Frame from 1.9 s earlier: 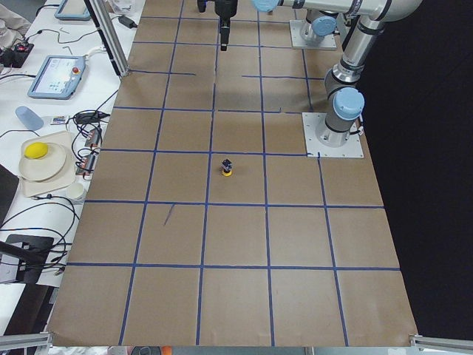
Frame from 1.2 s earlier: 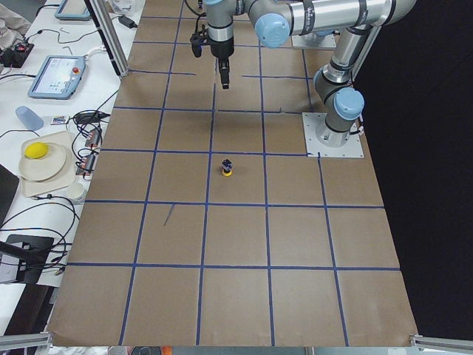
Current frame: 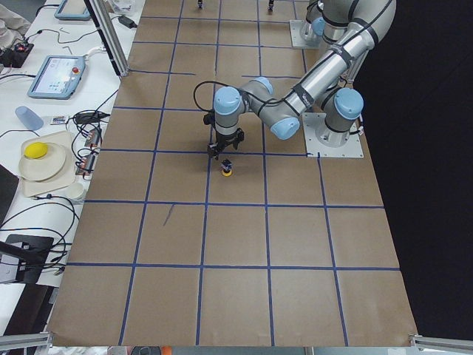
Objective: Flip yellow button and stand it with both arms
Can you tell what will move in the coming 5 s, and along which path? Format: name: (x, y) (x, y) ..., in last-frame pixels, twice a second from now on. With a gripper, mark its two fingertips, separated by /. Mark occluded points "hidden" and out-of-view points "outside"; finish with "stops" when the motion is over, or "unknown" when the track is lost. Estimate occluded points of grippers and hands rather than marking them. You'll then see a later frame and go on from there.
yellow button with black body: (227, 168) (225, 168) (224, 168) (223, 169) hidden hidden (220, 46) hidden hidden hidden hidden
black two-finger gripper: (217, 159)/(236, 149) (218, 162)/(232, 155) (219, 166)/(228, 162) (219, 151)/(225, 149) (217, 118)/(223, 117) (218, 73)/(223, 73) (219, 47)/(223, 48) outside outside outside outside

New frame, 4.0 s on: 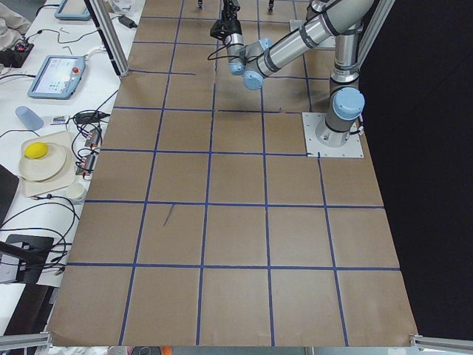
black two-finger gripper: outside outside outside outside outside outside (218, 16)/(223, 11) (216, 38)/(219, 30) (225, 53)/(227, 46) (230, 60)/(230, 54) (231, 61)/(231, 55)

